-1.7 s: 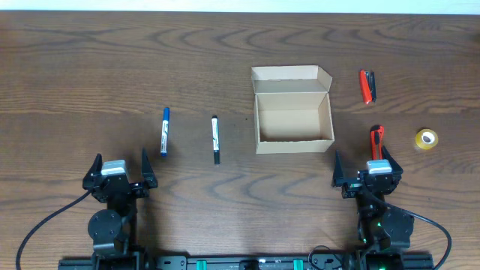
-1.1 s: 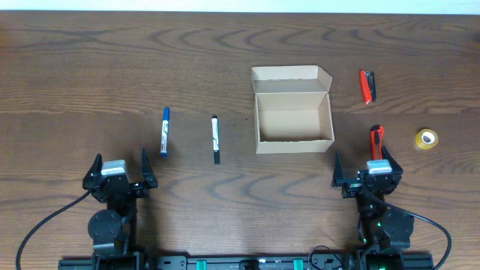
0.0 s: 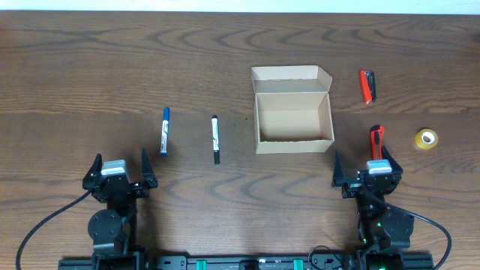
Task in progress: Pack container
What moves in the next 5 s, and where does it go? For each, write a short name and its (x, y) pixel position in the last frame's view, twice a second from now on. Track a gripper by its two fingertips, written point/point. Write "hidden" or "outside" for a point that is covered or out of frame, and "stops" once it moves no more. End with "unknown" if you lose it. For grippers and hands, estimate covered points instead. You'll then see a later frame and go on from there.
robot's right gripper: (338, 153)/(380, 148) (337, 152)/(380, 144) (425, 102)/outside (434, 93)/outside (437, 96)/outside (427, 95)/(467, 107) (431, 114)/(472, 122) (410, 118)/(445, 123) (403, 122)/(437, 126) (401, 127)/(435, 133) (400, 127)/(434, 133)

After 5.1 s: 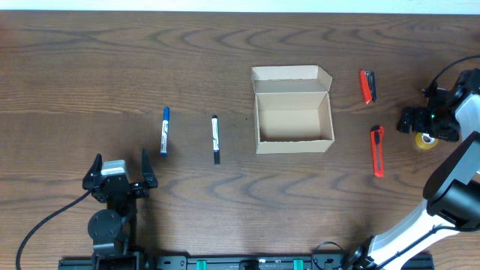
yellow tape roll: (427, 139) (427, 139) (427, 139) (426, 139) (425, 140) (420, 144) (418, 143) (427, 104) (355, 62) hidden hidden
robot's right gripper: (400, 127)/(434, 133) (398, 129)/(431, 136) (397, 133)/(430, 139) (397, 135)/(431, 141) (400, 136)/(431, 141) (404, 143)/(416, 146) (411, 143)/(411, 143) (428, 100)/(428, 100) (343, 47)/(343, 47) (290, 80)/(290, 80) (291, 100)/(291, 100)

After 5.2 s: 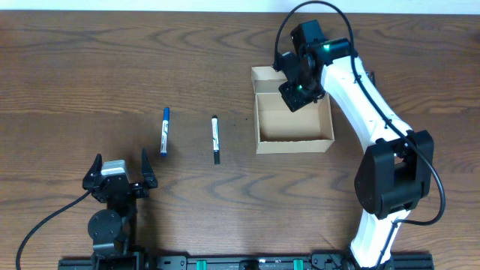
robot's right gripper: (291, 103)/(291, 103) (293, 115)/(293, 115) (292, 115)/(292, 115) (293, 121)/(293, 121) (293, 122)/(293, 122) (290, 127)/(294, 124) (288, 126)/(299, 120) (318, 69)/(347, 56) (390, 45)/(432, 37) (383, 43)/(419, 39) (372, 55)/(404, 58)

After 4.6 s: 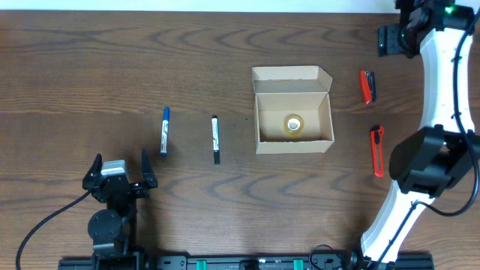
robot's right gripper: (382, 46)/(415, 45) (367, 60)/(398, 61) (367, 73)/(395, 73) (368, 75)/(395, 76) (364, 81)/(391, 82) (360, 81)/(387, 81) (357, 88)/(383, 88) (357, 86)/(382, 86) (356, 88)/(380, 89) (366, 88)/(368, 88) (369, 86)/(370, 86)

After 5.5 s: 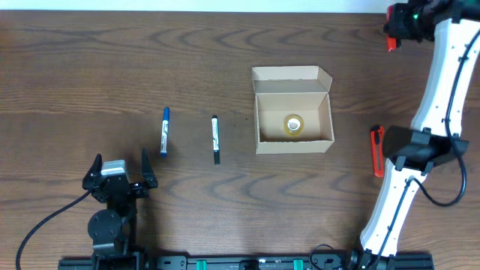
red and black stapler: (393, 29) (343, 33) (281, 82) (301, 104) (293, 110) (288, 121) (294, 120) (296, 121) (293, 125) (286, 129) (277, 133)
robot's right gripper: (391, 27)/(392, 27) (329, 20)/(330, 20) (279, 82)/(280, 82) (297, 104)/(298, 103) (290, 108)/(291, 107) (286, 122)/(287, 121) (300, 116)/(300, 115) (294, 124)/(294, 124) (292, 128)/(293, 127) (289, 132)/(295, 123) (291, 109)/(297, 100)

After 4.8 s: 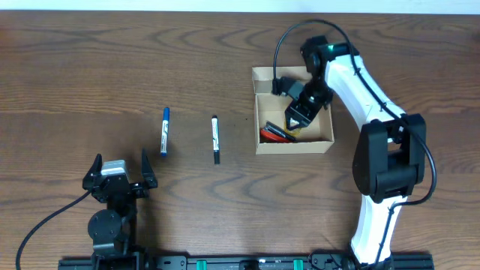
robot's right gripper: (289, 127)/(296, 118) (319, 67)/(331, 58) (409, 72)/(443, 64) (382, 117)/(407, 111) (394, 135)/(419, 132) (379, 140)/(404, 137) (378, 140)/(406, 141) (371, 146)/(397, 148) (370, 145)/(397, 147) (361, 148)/(387, 148) (364, 149)/(390, 149)

